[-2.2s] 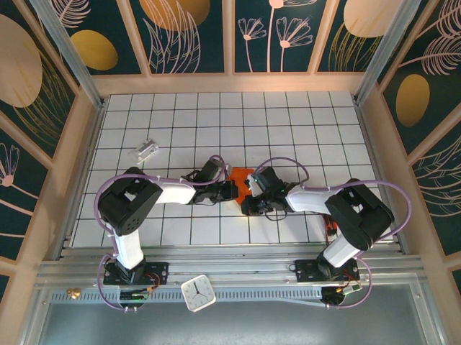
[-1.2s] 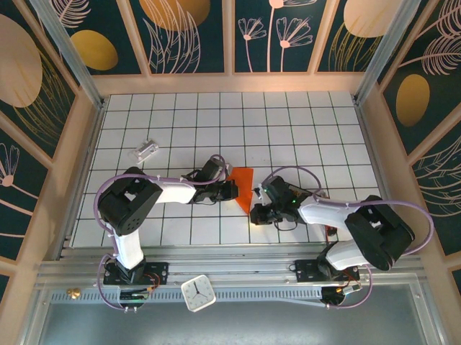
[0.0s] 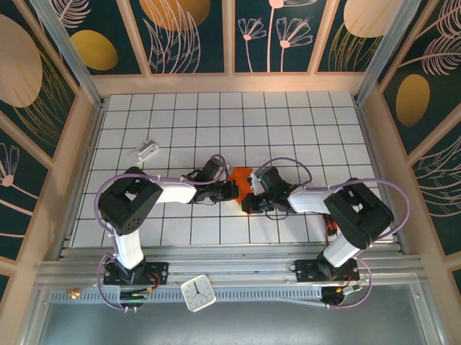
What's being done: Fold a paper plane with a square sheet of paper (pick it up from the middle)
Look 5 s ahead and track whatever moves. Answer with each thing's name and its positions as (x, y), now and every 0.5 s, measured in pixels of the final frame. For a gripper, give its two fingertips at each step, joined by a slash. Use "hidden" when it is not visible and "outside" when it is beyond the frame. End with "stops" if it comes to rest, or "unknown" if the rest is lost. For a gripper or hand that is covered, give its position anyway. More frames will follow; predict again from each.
robot's left gripper: (236, 193)/(237, 193) (236, 193)/(237, 193) (236, 193)/(237, 193) (237, 193)/(237, 193) (237, 192)/(237, 192) (238, 189)/(238, 189) (242, 199)/(242, 199) (242, 201)/(242, 201) (242, 201)/(242, 201) (242, 201)/(242, 200) (239, 198)/(240, 198)
robot's right gripper: (243, 208)/(243, 208) (247, 215)/(247, 215) (251, 217)/(252, 217) (243, 210)/(243, 210) stops

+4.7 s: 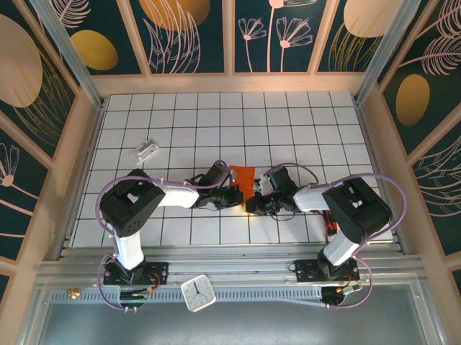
robot's left gripper: (242, 200)/(242, 200) (237, 196)/(237, 196) (230, 187)/(230, 187) (219, 177)/(220, 176) (216, 185)/(222, 182) (223, 192)/(230, 189) (228, 192)/(235, 189) stops
robot's right gripper: (245, 213)/(245, 213) (246, 213)/(246, 213) (245, 213)/(246, 213) (245, 212)/(246, 212) (245, 193)/(245, 194) (249, 192)/(249, 192) stops

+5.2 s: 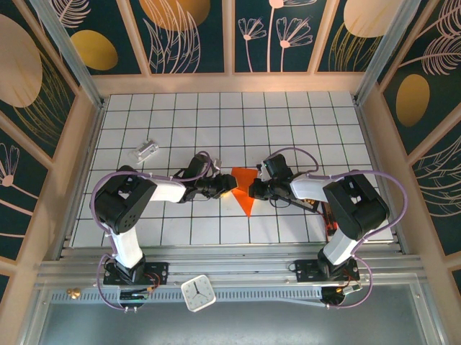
orange folded paper: (244, 188) (244, 188) (244, 188) (244, 188) (244, 188) (243, 188) (238, 186) (233, 185) (234, 188) stops
robot's left gripper: (230, 190)/(237, 185) (228, 189)/(235, 184) (231, 188)/(237, 184) (231, 188)/(237, 185) (231, 189)/(234, 188) (232, 189)/(233, 188) (229, 188)/(229, 188) (223, 185)/(223, 185) (224, 189)/(225, 189) stops
robot's right gripper: (250, 194)/(250, 194) (250, 194)/(250, 194) (250, 194)/(250, 194) (250, 194)/(250, 194) (250, 194)/(250, 194) (250, 194)/(250, 194) (252, 193)/(254, 193) (241, 189)/(246, 189) (233, 201)/(242, 199) stops

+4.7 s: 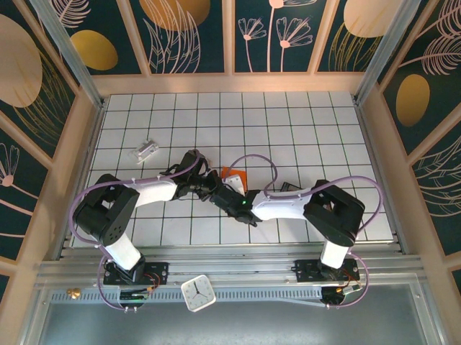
orange folded paper: (235, 188) (236, 190) (236, 191) (236, 192) (237, 191) (239, 189) (244, 191) (242, 195) (240, 198) stops
robot's left gripper: (226, 189)/(226, 188) (226, 190)/(226, 190) (226, 191)/(226, 190) (226, 191)/(226, 191) (226, 194)/(226, 194) (226, 193)/(227, 193) (221, 186)/(227, 183) (219, 192)/(222, 189) (224, 194)/(226, 192) (227, 198)/(229, 196) (228, 197)/(231, 195)
robot's right gripper: (233, 202)/(242, 199) (235, 201)/(243, 199) (236, 199)/(244, 196) (237, 198)/(243, 196) (238, 197)/(241, 196) (240, 197)/(241, 196) (247, 199)/(247, 199) (244, 202)/(244, 202) (245, 205)/(245, 205) stops

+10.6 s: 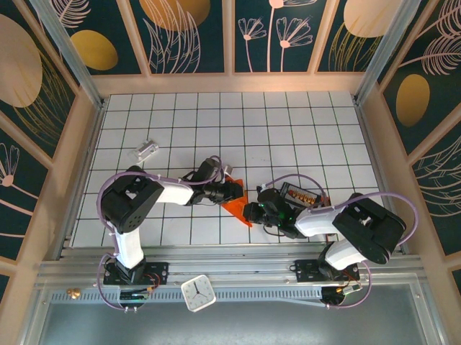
robot's left gripper: (239, 196)/(243, 194) (236, 189)/(240, 187) (245, 189)/(250, 187) (234, 191)/(238, 190) (230, 189)/(235, 187) (230, 187)/(234, 185) (223, 183)/(228, 180) (237, 190)/(242, 188) (236, 194)/(241, 192) stops

